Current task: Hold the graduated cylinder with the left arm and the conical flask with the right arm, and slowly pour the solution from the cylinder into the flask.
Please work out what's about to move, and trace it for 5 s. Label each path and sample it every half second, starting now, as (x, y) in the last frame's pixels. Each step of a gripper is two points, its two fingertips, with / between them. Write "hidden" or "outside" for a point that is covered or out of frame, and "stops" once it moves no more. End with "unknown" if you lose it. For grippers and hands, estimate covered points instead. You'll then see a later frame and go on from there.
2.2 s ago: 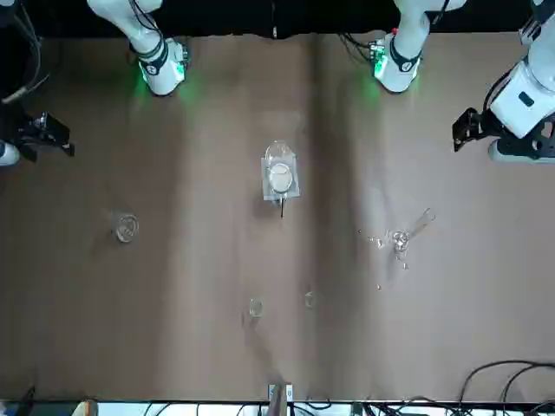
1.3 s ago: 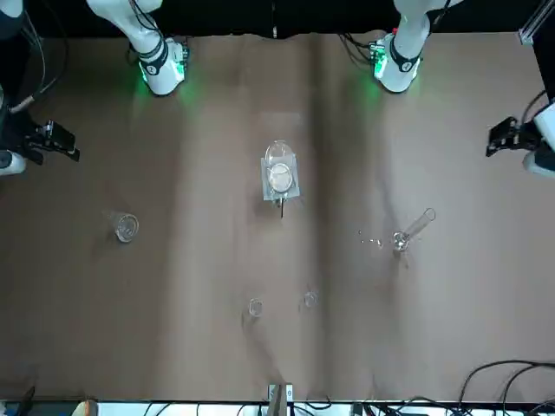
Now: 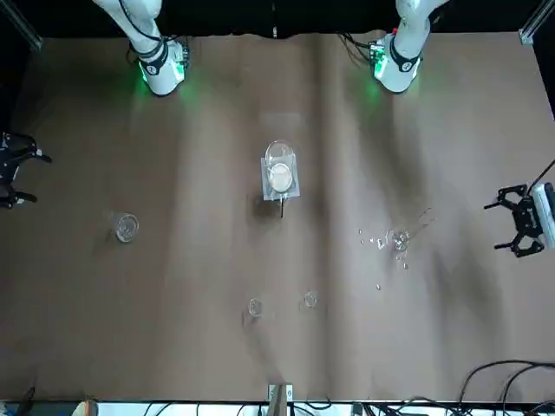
clear graduated cylinder: (415, 228) (415, 228) (415, 228) (415, 228) (415, 228) (415, 228) (415, 228) (415, 228) (415, 229) (420, 230) (401, 227)
left gripper: (51, 160)/(36, 200) (60, 161)/(56, 203) (72, 171)/(69, 209) (83, 181)/(81, 214) (95, 190)/(93, 220) (103, 194)/(100, 222) (108, 197)/(104, 224) (111, 200)/(109, 225) (116, 202)/(113, 225) stops
right gripper: (484, 208)/(494, 247) (463, 226)/(472, 262) (447, 222)/(453, 258) (431, 217)/(434, 253) (417, 213)/(417, 248) (412, 216)/(412, 247) (409, 220)/(409, 242) (409, 224)/(409, 239) (409, 225)/(409, 239) (413, 224)/(413, 238) (395, 219)/(394, 234)

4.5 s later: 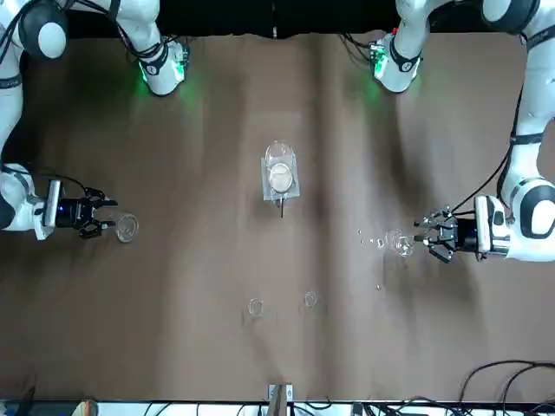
clear graduated cylinder: (421, 231) (399, 227) (376, 215) (352, 201) (333, 191) (327, 189) (323, 186) (321, 184) stops
clear conical flask: (123, 225) (123, 225) (123, 225) (123, 225) (123, 225) (123, 225) (121, 226) (117, 229) (106, 235) (93, 241) (88, 240)
left gripper: (118, 204)/(115, 224) (117, 206)/(116, 222) (117, 207)/(116, 222) (118, 208)/(116, 223) (118, 208)/(116, 223) (120, 207)/(117, 222) (119, 208)/(116, 223) (115, 209)/(113, 224) (105, 215)/(103, 231) (94, 222)/(92, 240) (93, 221)/(90, 240)
right gripper: (414, 224)/(414, 238) (393, 219)/(393, 233) (370, 207)/(369, 221) (347, 195)/(345, 208) (328, 186)/(326, 199) (324, 186)/(321, 200) (320, 185)/(316, 200) (316, 182)/(311, 196) (313, 178)/(308, 192) (310, 174)/(304, 187) (310, 173)/(304, 186)

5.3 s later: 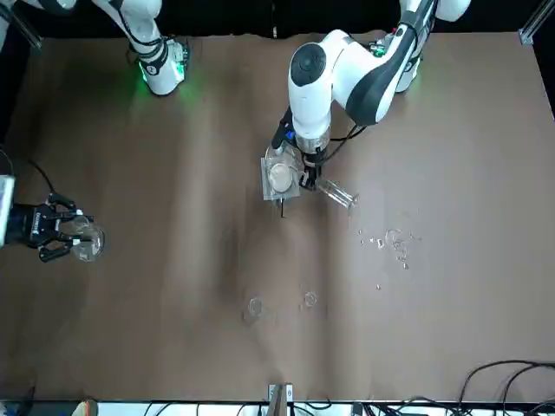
clear graduated cylinder: (320, 183) (320, 182) (320, 181) (320, 181) (319, 181) (320, 180) (320, 180) (319, 179) (322, 179) (336, 183) (349, 187)
clear conical flask: (86, 239) (107, 234) (126, 227) (131, 214) (139, 207) (140, 209) (142, 205) (152, 193) (164, 180) (180, 166) (195, 151)
left gripper: (94, 219)/(91, 239) (118, 213)/(117, 234) (141, 206)/(141, 228) (149, 199)/(147, 221) (159, 197)/(155, 219) (159, 201)/(155, 223) (161, 196)/(157, 218) (172, 183)/(169, 205) (184, 171)/(181, 192) (199, 161)/(194, 179) (213, 151)/(207, 165)
right gripper: (310, 173)/(304, 186) (310, 172)/(304, 185) (310, 172)/(303, 185) (309, 171)/(303, 184) (308, 171)/(302, 183) (307, 170)/(301, 182) (308, 170)/(302, 182) (307, 168)/(301, 181) (311, 169)/(305, 181) (327, 173)/(320, 187) (342, 178)/(335, 193)

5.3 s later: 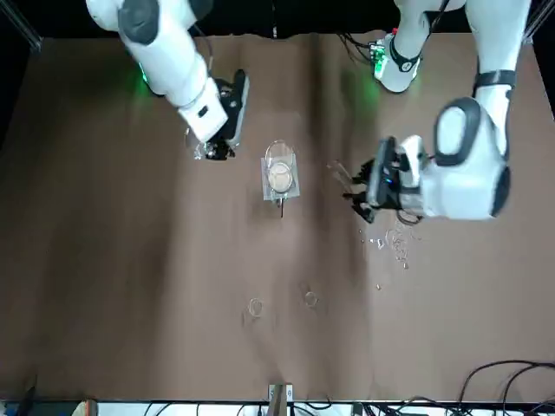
clear graduated cylinder: (356, 190) (378, 206) (395, 219) (398, 220) stops
clear conical flask: (204, 144) (224, 138) (239, 134) (247, 138) (251, 140) (249, 140) (249, 141) (252, 145) (247, 152) (205, 176) (144, 206)
left gripper: (221, 146)/(213, 158) (244, 141)/(239, 156) (259, 139)/(257, 154) (266, 141)/(263, 158) (269, 143)/(265, 160) (268, 144)/(263, 160) (267, 146)/(263, 161) (268, 148)/(267, 164) (263, 153)/(262, 170) (220, 173)/(217, 190) (156, 197)/(154, 217)
right gripper: (350, 180)/(343, 196) (377, 198)/(369, 212) (397, 212)/(390, 225) (397, 213)/(392, 227) (396, 214)/(394, 228) (399, 212)/(396, 234) (413, 208)/(409, 242) (436, 209)/(435, 244) (459, 202)/(460, 240) (460, 184)/(465, 225) (435, 177)/(450, 216)

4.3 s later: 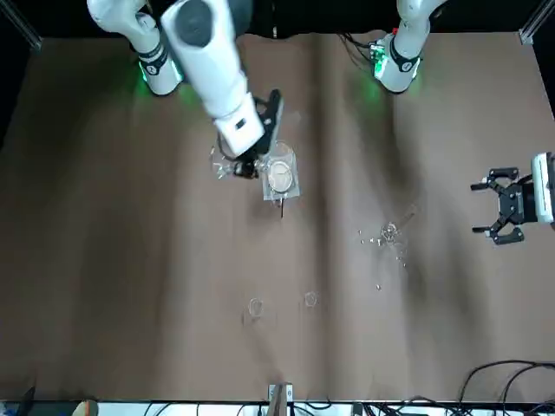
clear conical flask: (233, 162) (173, 192) (112, 222) (97, 235) (114, 234) (127, 226) stops
left gripper: (250, 161)/(247, 178) (186, 186)/(184, 205) (123, 210)/(120, 232) (104, 221)/(102, 241) (117, 219)/(116, 235) (129, 211)/(127, 226) (128, 210)/(127, 226) (127, 210)/(125, 228) (118, 203)/(114, 229) (101, 202)/(96, 229) (84, 205)/(83, 234)
right gripper: (471, 187)/(473, 230) (447, 180)/(457, 221) (422, 173)/(442, 212) (409, 166)/(424, 191) (405, 159)/(410, 168) (407, 153)/(412, 161) (413, 155)/(418, 162) (429, 156)/(433, 163) (446, 147)/(448, 153) stops

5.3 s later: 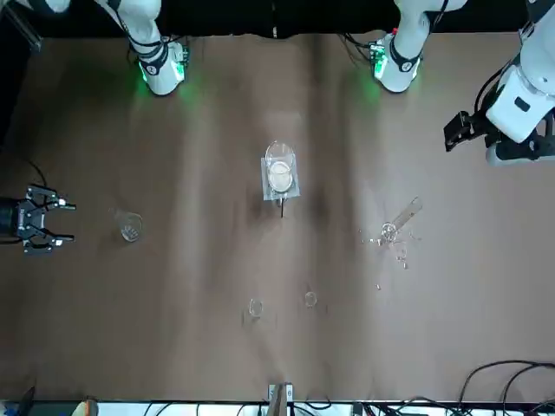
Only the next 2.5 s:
left gripper: (75, 207)/(74, 238) (76, 184)/(68, 212) (85, 172)/(70, 191) (79, 175)/(59, 188) (71, 176)/(43, 184) (71, 172)/(37, 177)

